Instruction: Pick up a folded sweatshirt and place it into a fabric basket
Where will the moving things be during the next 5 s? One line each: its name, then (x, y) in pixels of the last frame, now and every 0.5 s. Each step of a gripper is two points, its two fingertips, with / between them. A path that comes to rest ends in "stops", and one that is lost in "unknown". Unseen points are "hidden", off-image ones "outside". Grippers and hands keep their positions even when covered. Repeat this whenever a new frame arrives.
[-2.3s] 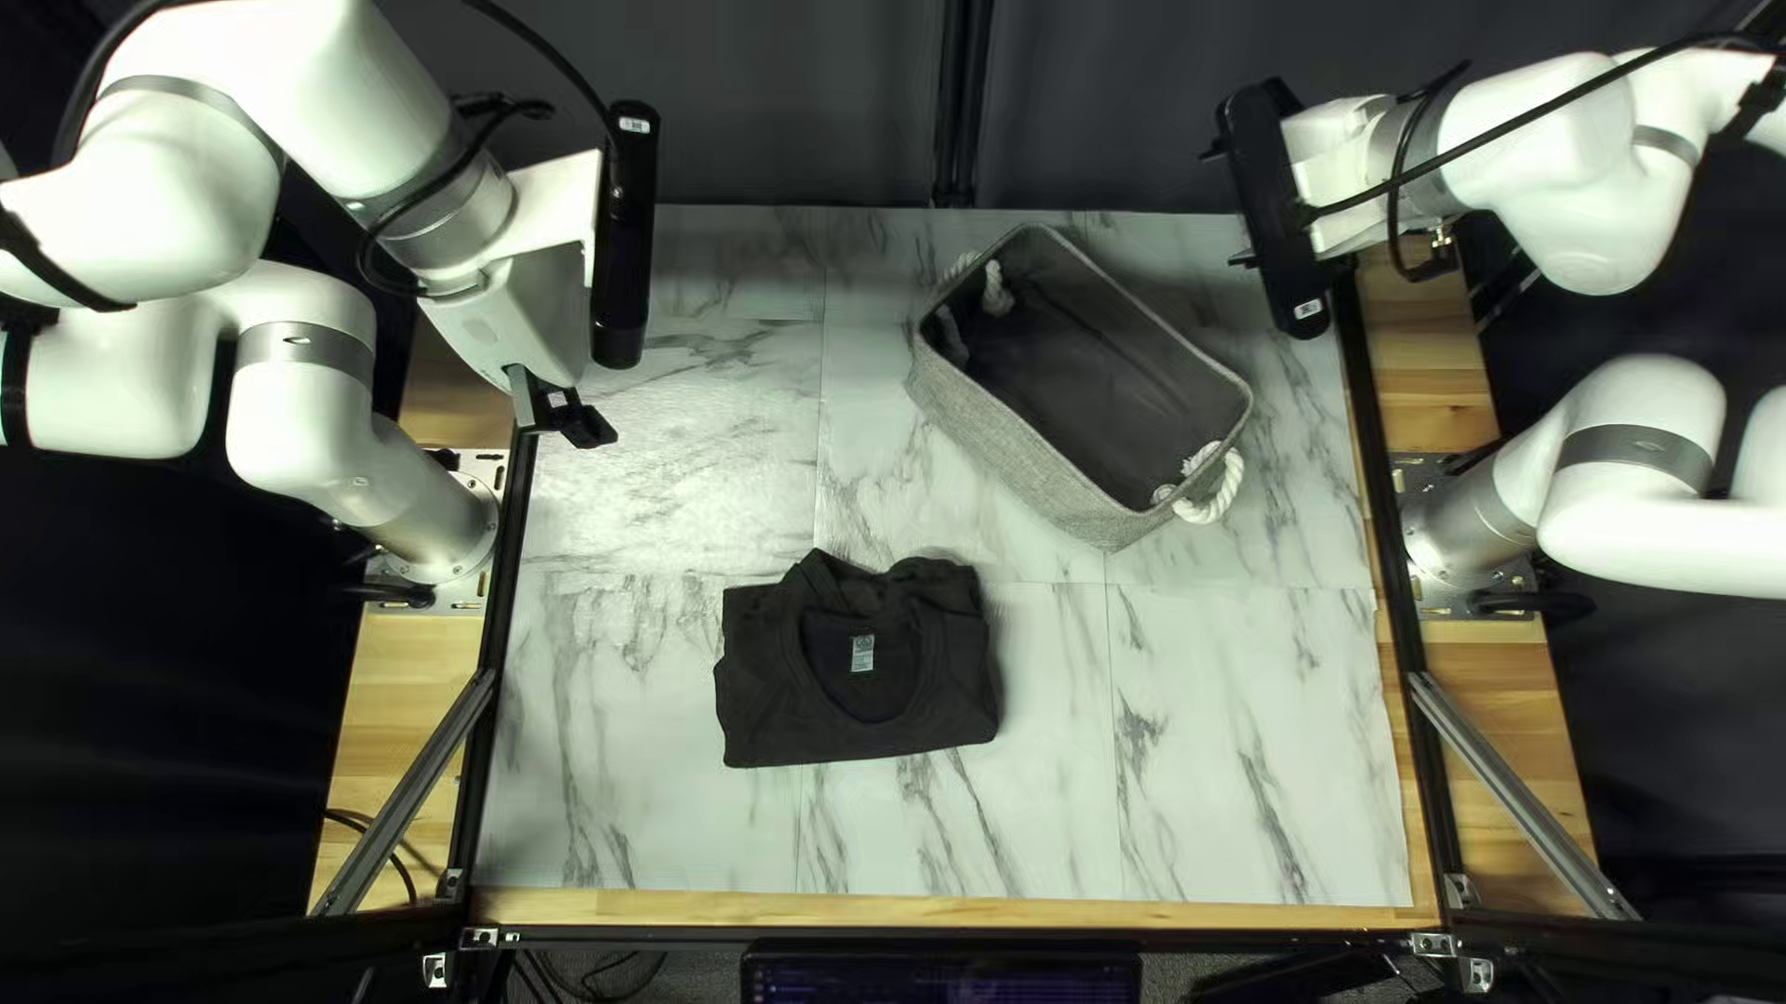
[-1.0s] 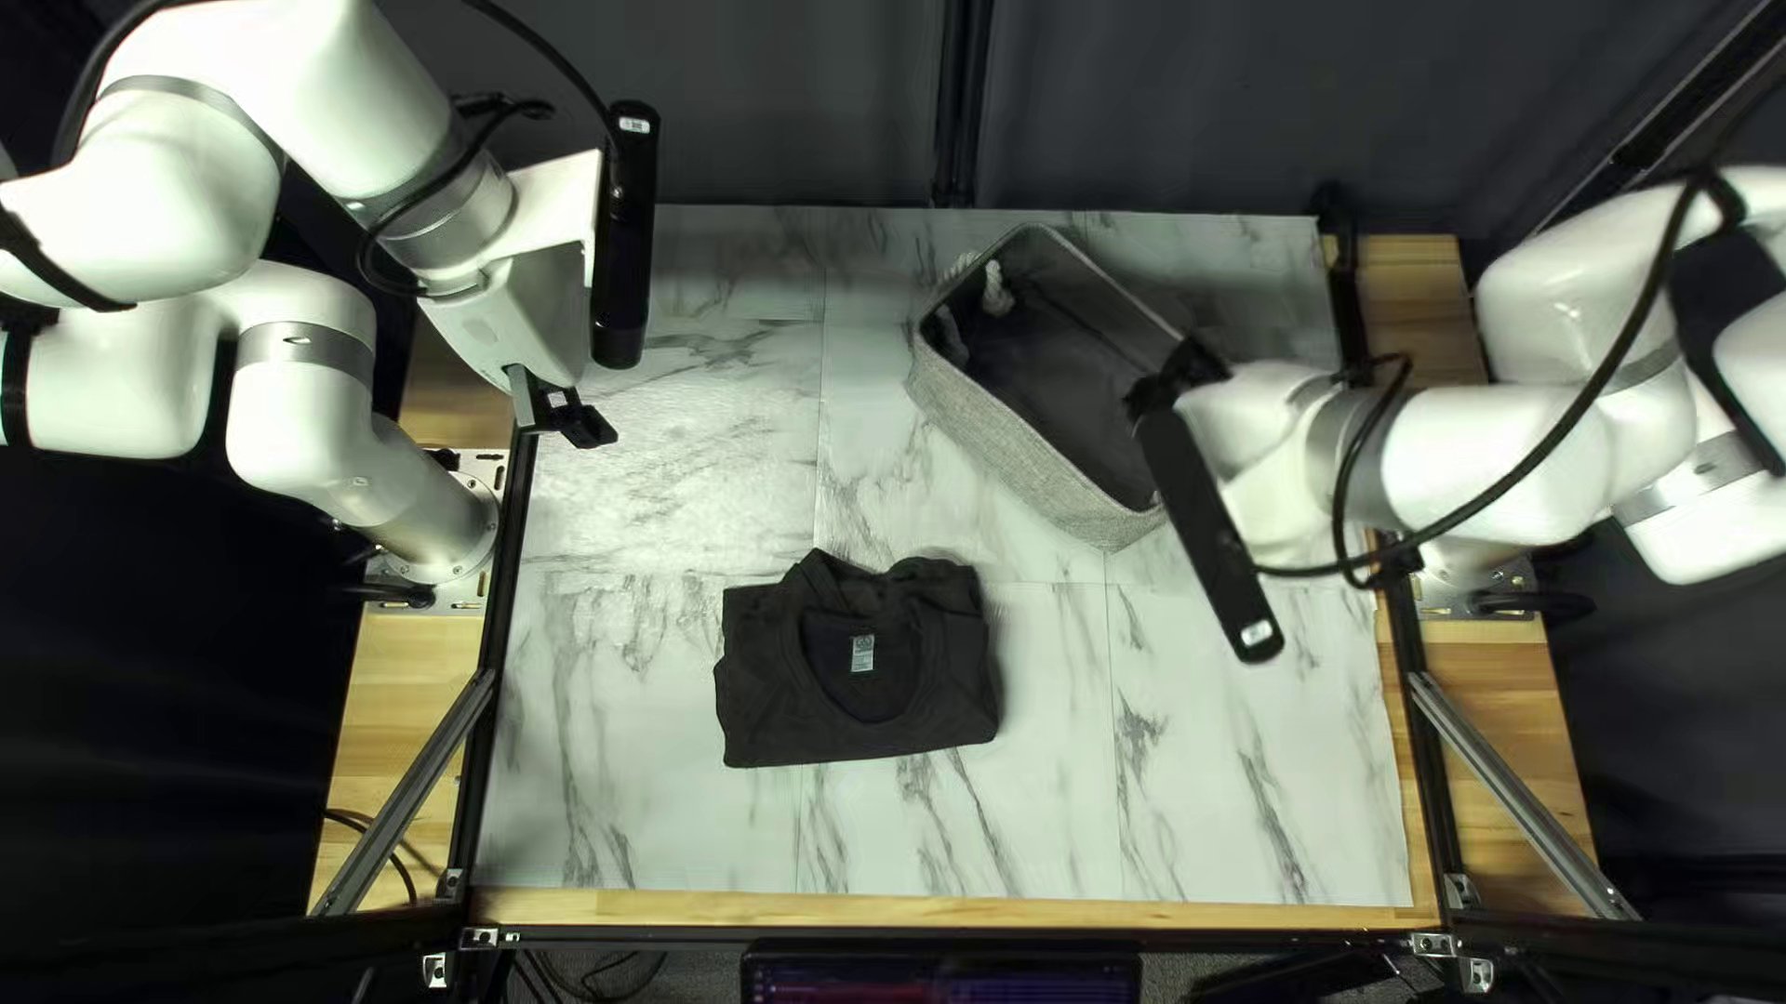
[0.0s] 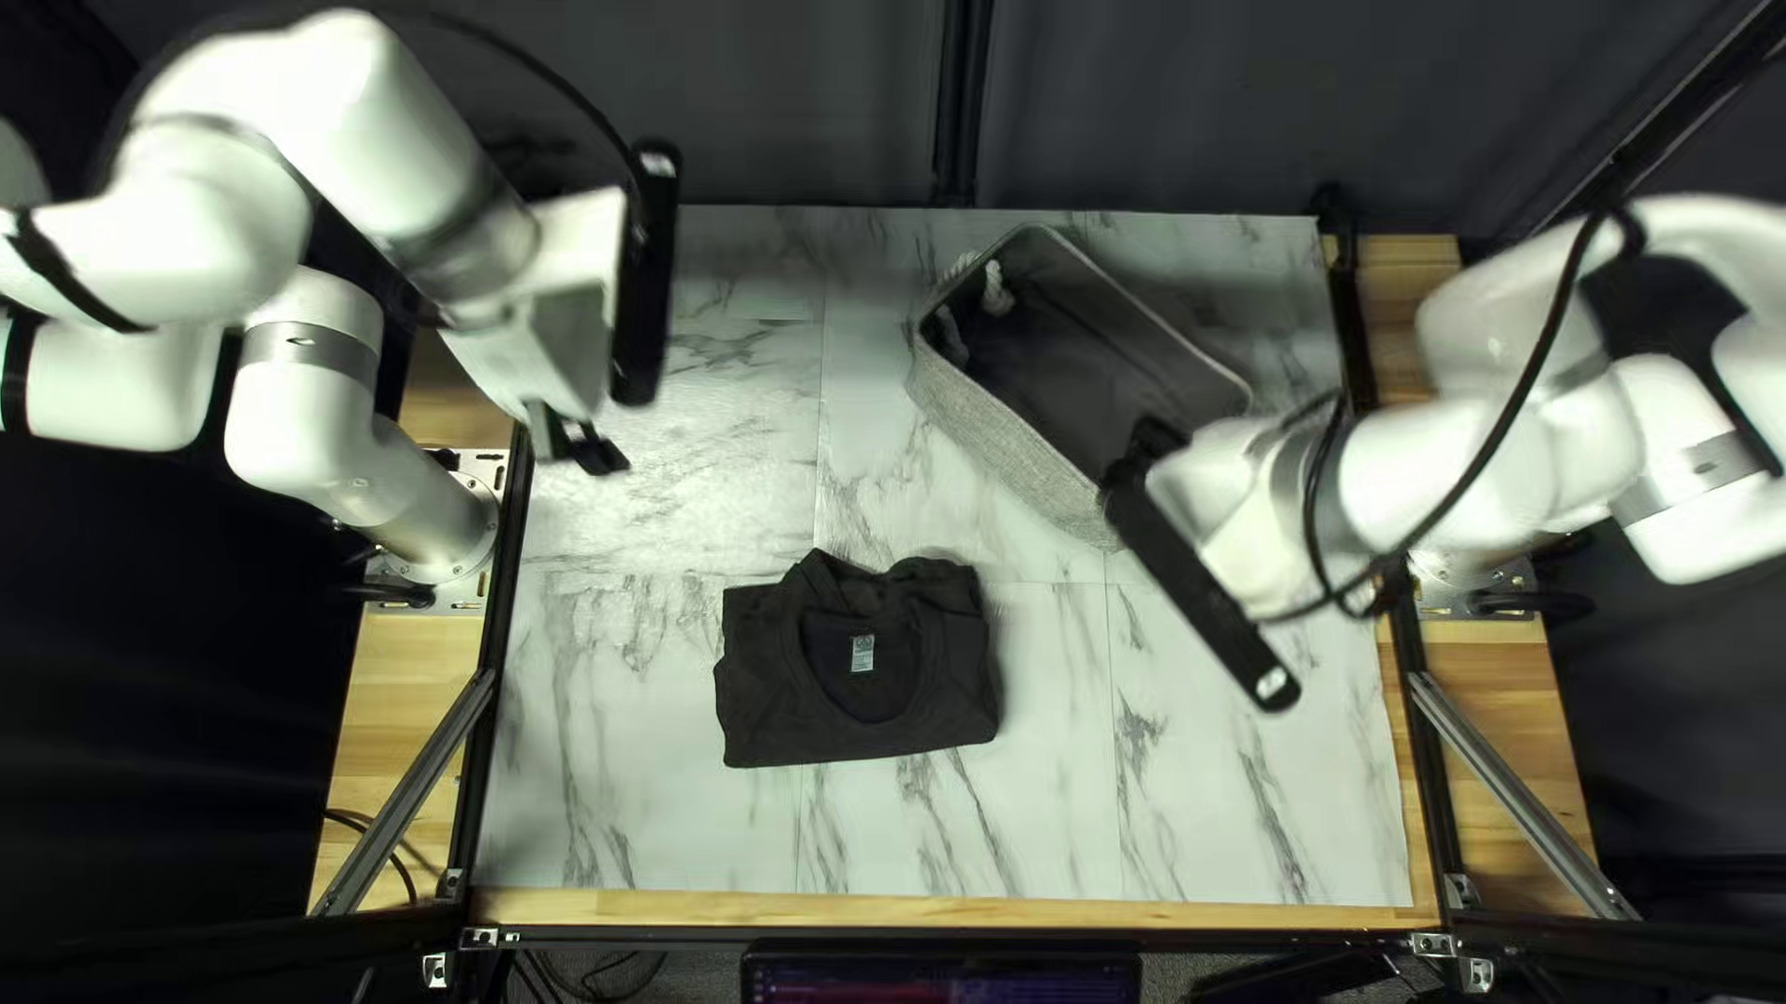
left gripper: (611, 469)/(586, 455) (664, 568)/(645, 554) (699, 629)/(683, 616) (715, 632)/(702, 621) (735, 629)/(724, 621) (751, 642)/(740, 634) stops
right gripper: (1102, 469)/(1116, 524) (1075, 555)/(1085, 587) (1046, 610)/(1056, 628) (1027, 632)/(1038, 649) (1019, 660)/(1029, 676) (999, 690)/(1008, 703) (955, 703)/(964, 714) (946, 690)/(956, 704) (938, 678)/(949, 694) stops

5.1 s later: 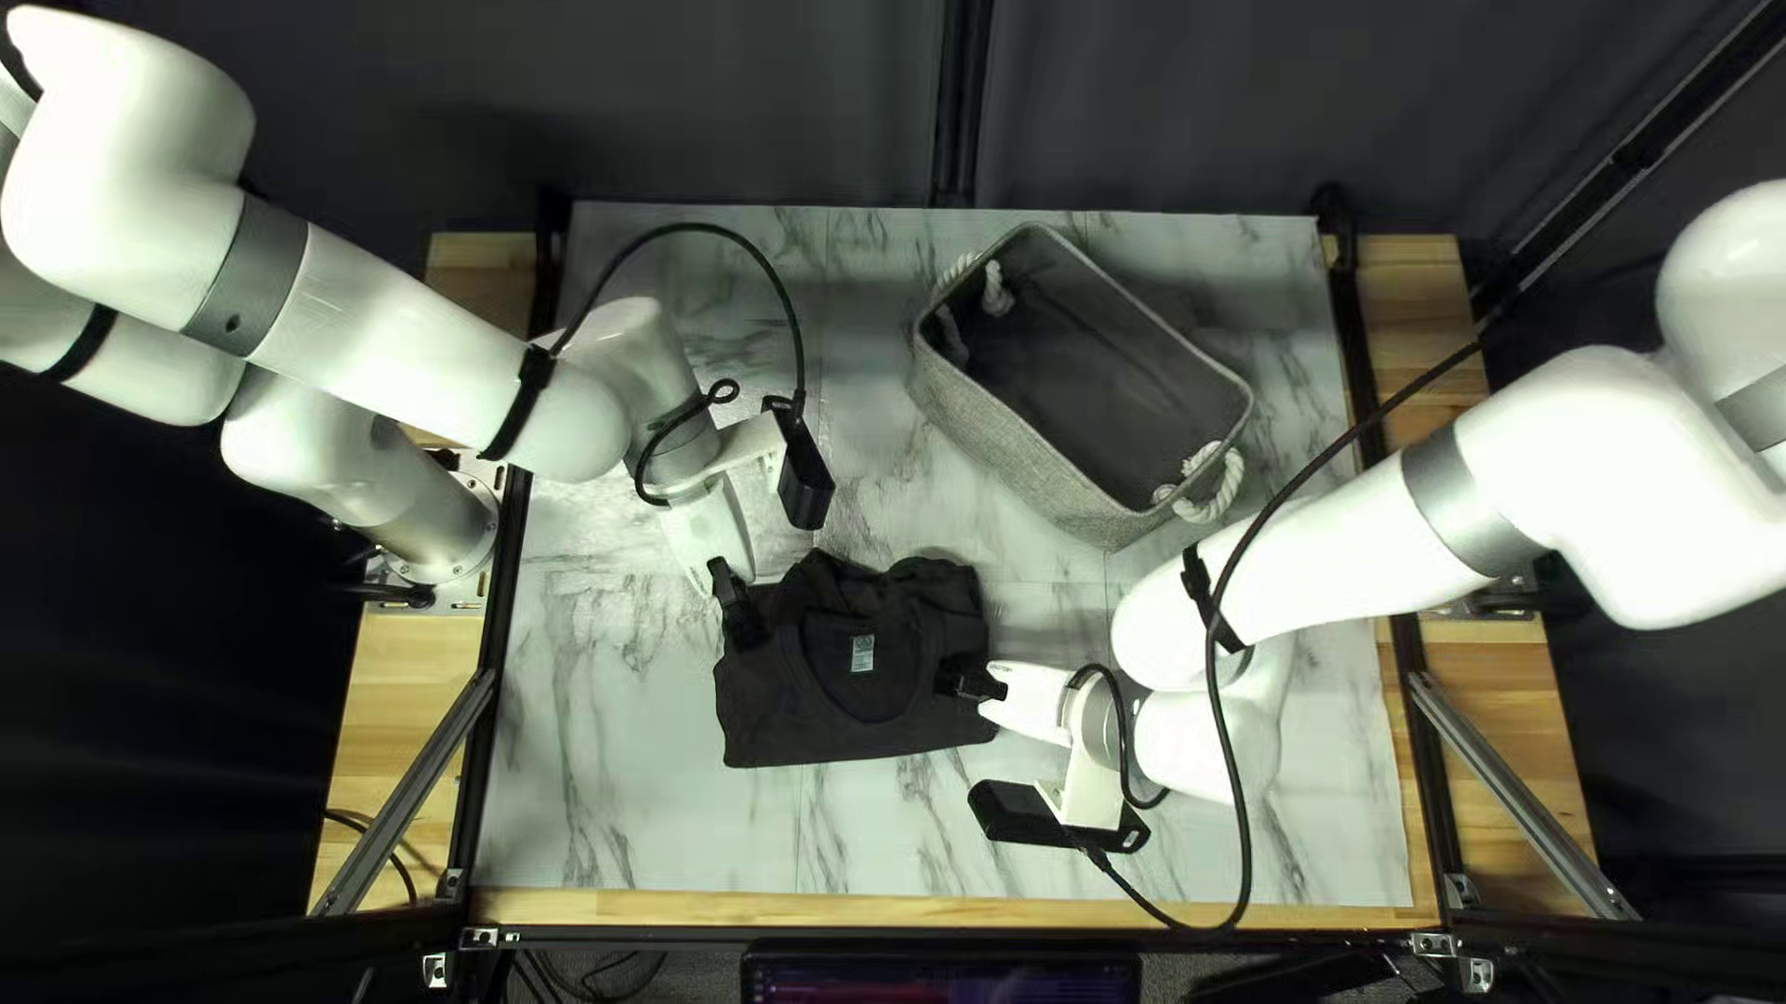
right gripper: (935, 672)/(946, 689) (927, 680)/(935, 694) (915, 686)/(924, 697) (901, 678)/(911, 691) (901, 682)/(909, 691) (911, 688)/(914, 694) (922, 694)/(925, 699) stops

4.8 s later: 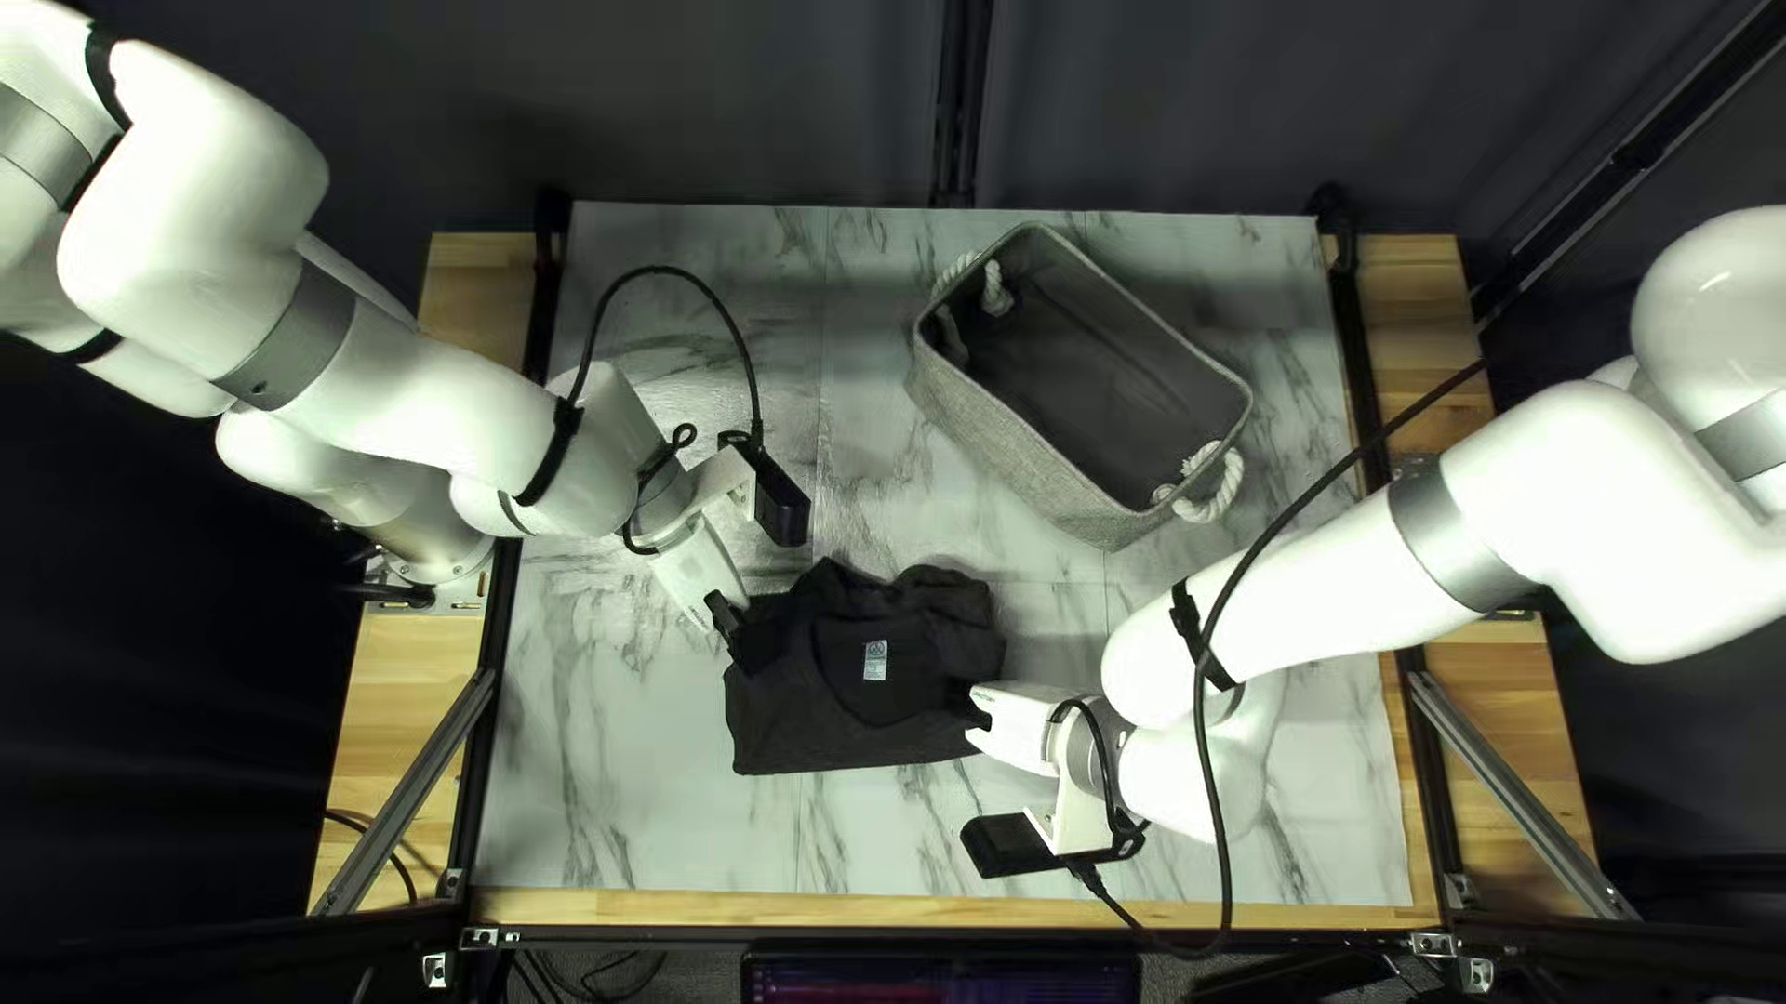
black folded sweatshirt: (865, 669) (863, 669) (861, 668) (861, 667) (862, 667) (862, 668) (862, 671) (862, 673) (862, 661) (862, 633) (914, 555)
left gripper: (762, 661)/(742, 641) (763, 659)/(744, 640) (765, 657)/(745, 637) (767, 658)/(748, 640) (773, 666)/(754, 650) (774, 675)/(760, 661) (776, 686)/(767, 675) (776, 688)/(772, 681) (776, 660)/(773, 655) (776, 606)/(773, 603) (824, 511)/(822, 507)
right gripper: (932, 694)/(935, 700) (930, 693)/(933, 698) (928, 692)/(931, 697) (928, 692)/(930, 697) (929, 692)/(932, 697) (929, 692)/(932, 697) (929, 692)/(932, 697) (929, 692)/(932, 697) (931, 684)/(934, 690) (934, 668)/(937, 674) (968, 599)/(970, 605)

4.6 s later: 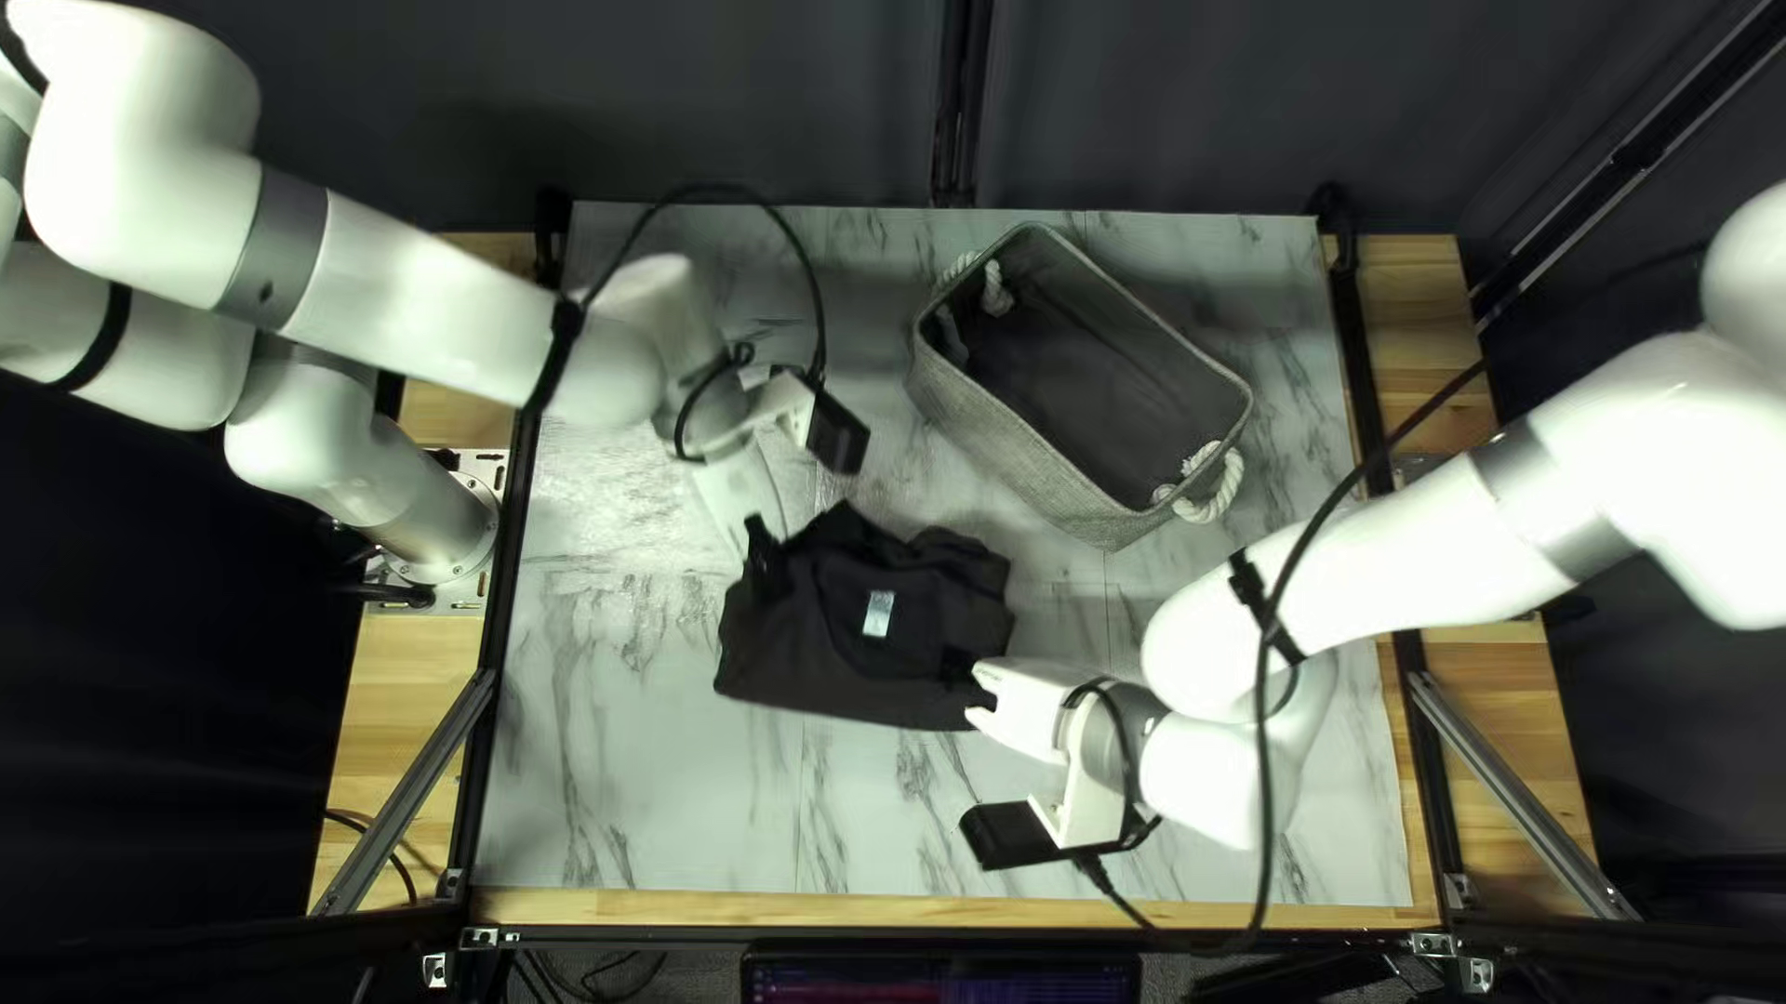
black folded sweatshirt: (862, 625) (934, 528) (997, 442) (1037, 388) (1062, 357) (1068, 352) (1071, 344) (1073, 339) (1081, 337) (1085, 348) (1079, 375)
left gripper: (776, 591)/(773, 588) (842, 480)/(841, 476) (903, 382)/(903, 376) (946, 321)/(946, 316) (976, 290)/(976, 284) (987, 278)/(984, 272) (992, 265)/(989, 262) (999, 254)/(996, 251) (1014, 248)/(1010, 245) (1022, 246)/(1011, 253) (1014, 247)/(1000, 260)
right gripper: (935, 664)/(938, 669) (981, 573)/(982, 581) (1026, 492)/(1026, 500) (1069, 438)/(1069, 446) (1096, 403)/(1096, 411) (1094, 402)/(1094, 410) (1099, 400)/(1099, 408) (1098, 403)/(1098, 411) (1116, 404)/(1116, 413) (1139, 405)/(1139, 415) (1121, 411)/(1121, 420)

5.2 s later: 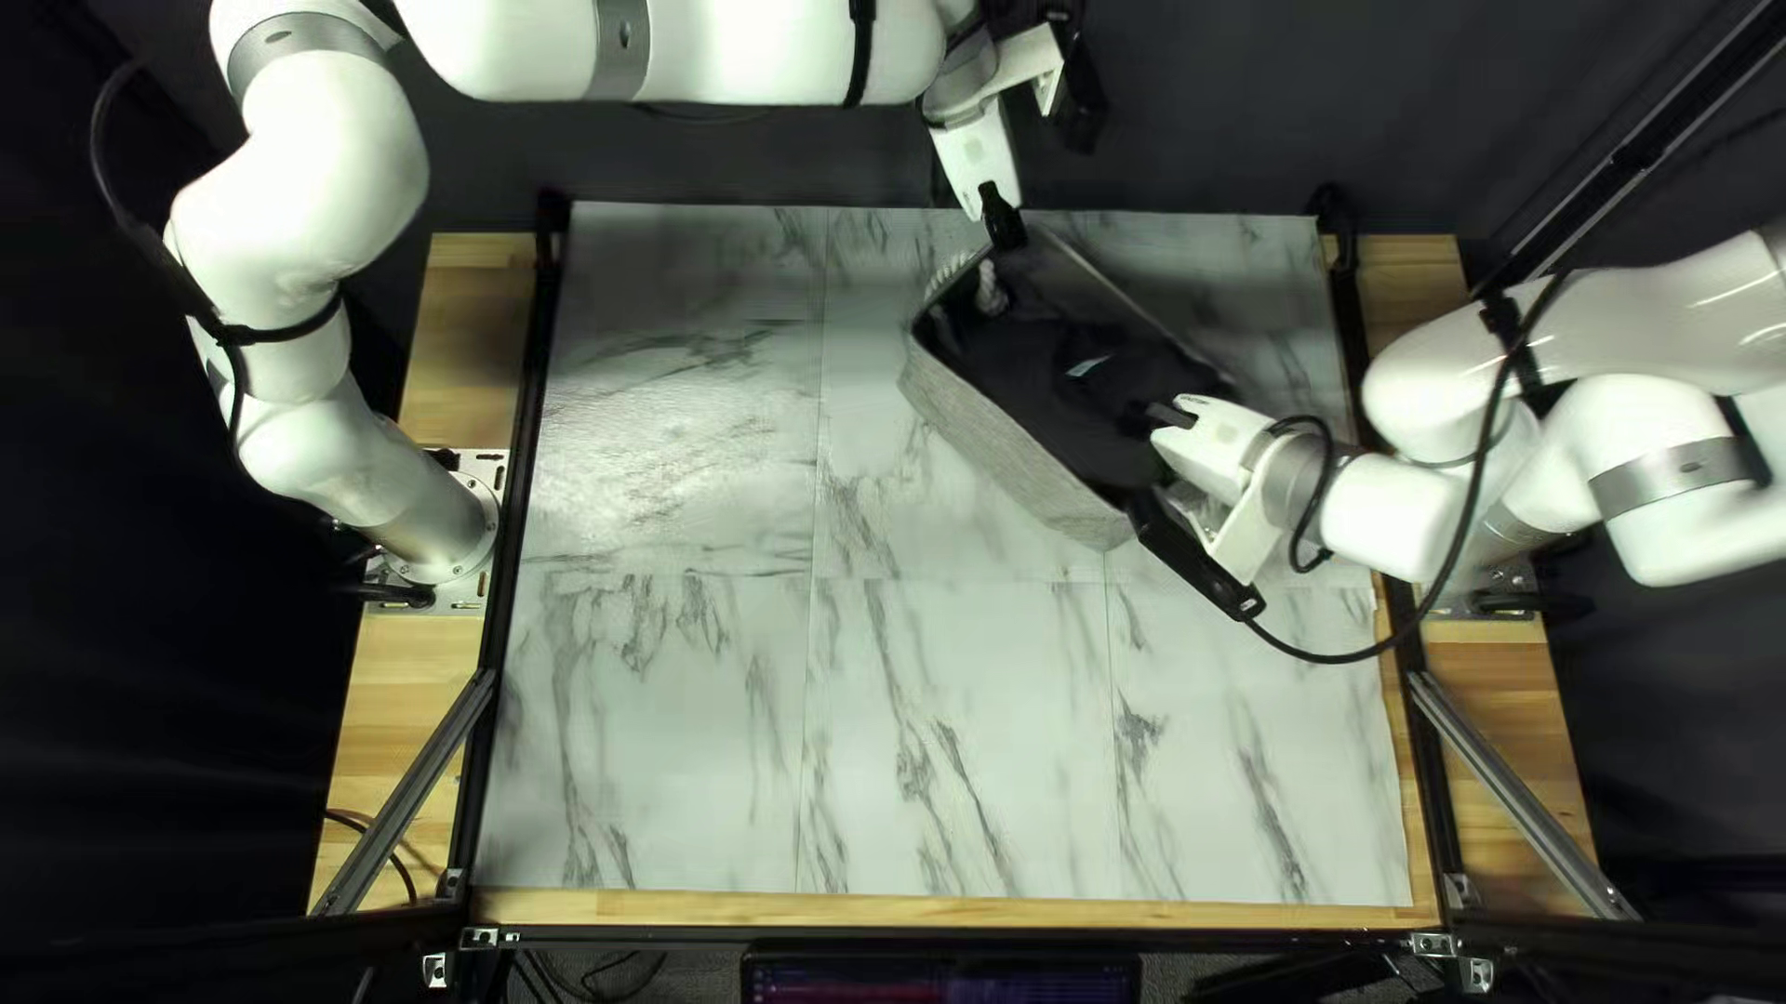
gray fabric basket: (1072, 385) (1057, 371) (1052, 367) stops
left gripper: (1010, 248)/(996, 262) (970, 262)/(959, 273) (885, 402)/(876, 393) (848, 467)/(838, 449) (845, 474)/(834, 455) (838, 478)/(828, 459) (779, 513)/(770, 496) (703, 409)/(700, 389) (695, 390)/(689, 371) stops
right gripper: (1113, 413)/(1113, 421) (1094, 413)/(1094, 421) (1084, 407)/(1084, 415) (1065, 393)/(1072, 411) (1071, 372)/(1087, 416) (1109, 347)/(1123, 417) (1097, 357)/(1111, 427) (1078, 362)/(1095, 432) (1066, 346)/(1088, 416) (1043, 346)/(1067, 413) (1040, 359)/(1065, 423)

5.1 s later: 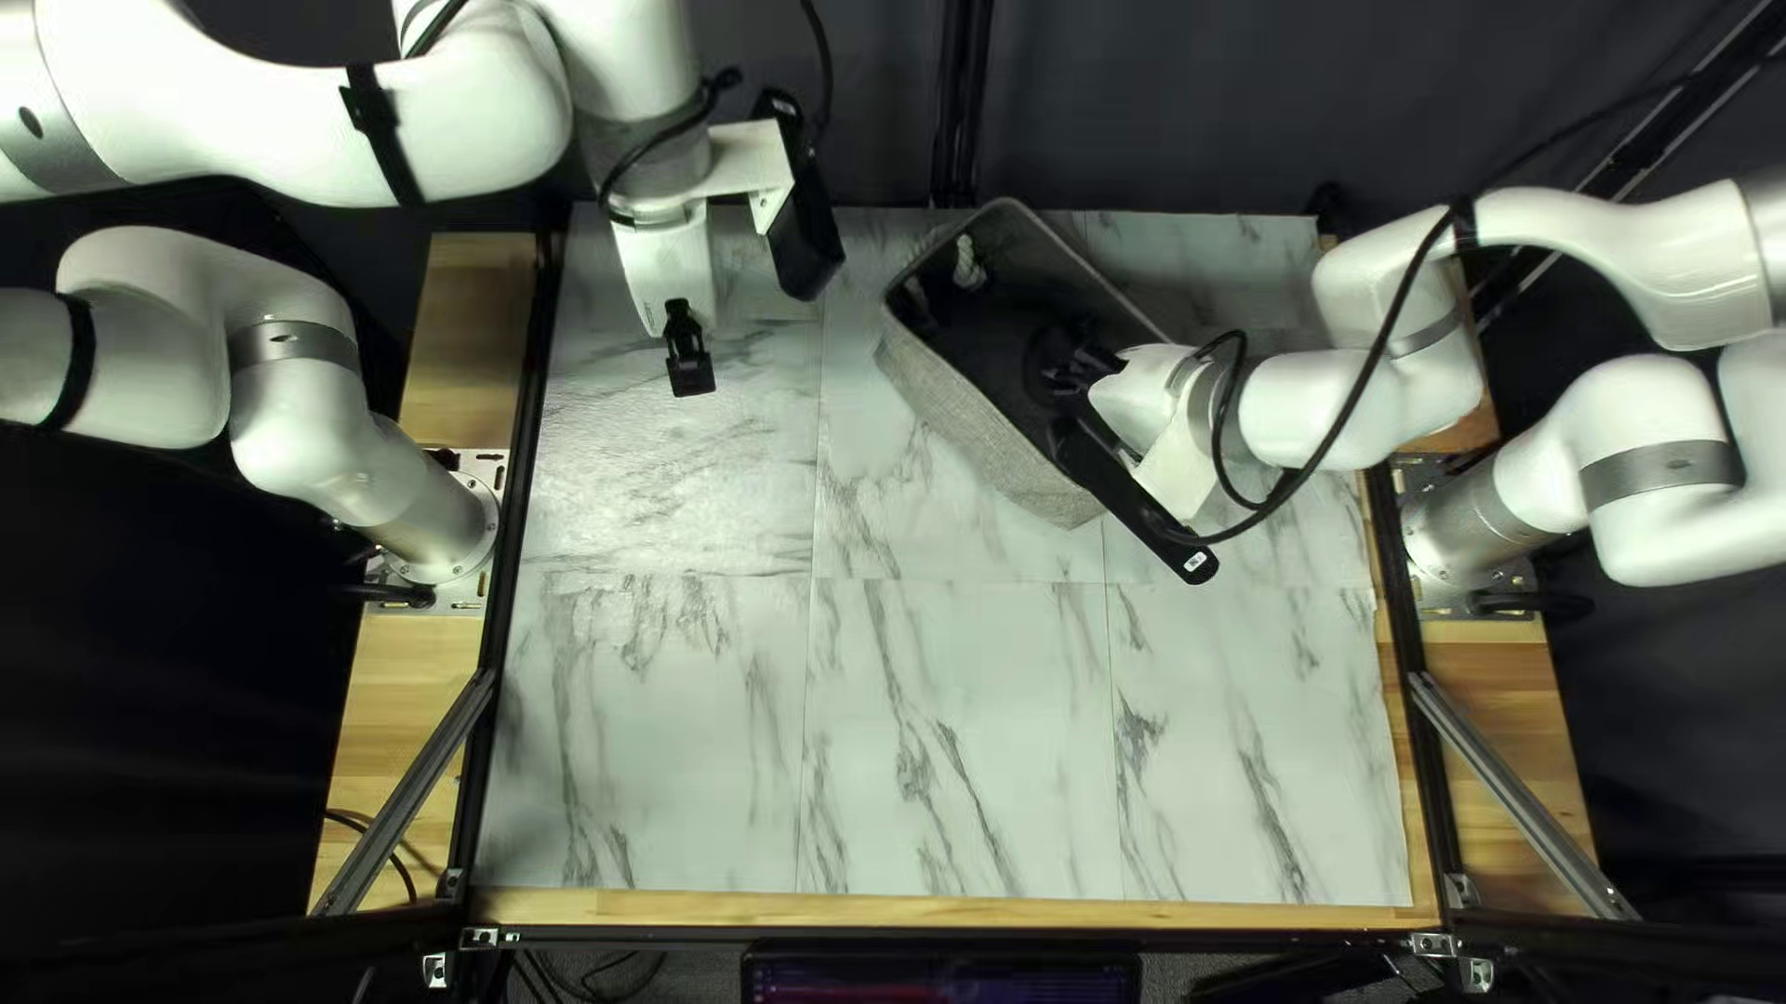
right gripper: (1041, 363)/(1066, 427) (1018, 384)/(1049, 440) (1004, 366)/(1037, 424) (1076, 327)/(1106, 399) (1163, 198)/(1189, 298) (1216, 80)/(1238, 204) (1233, 45)/(1253, 176) stops

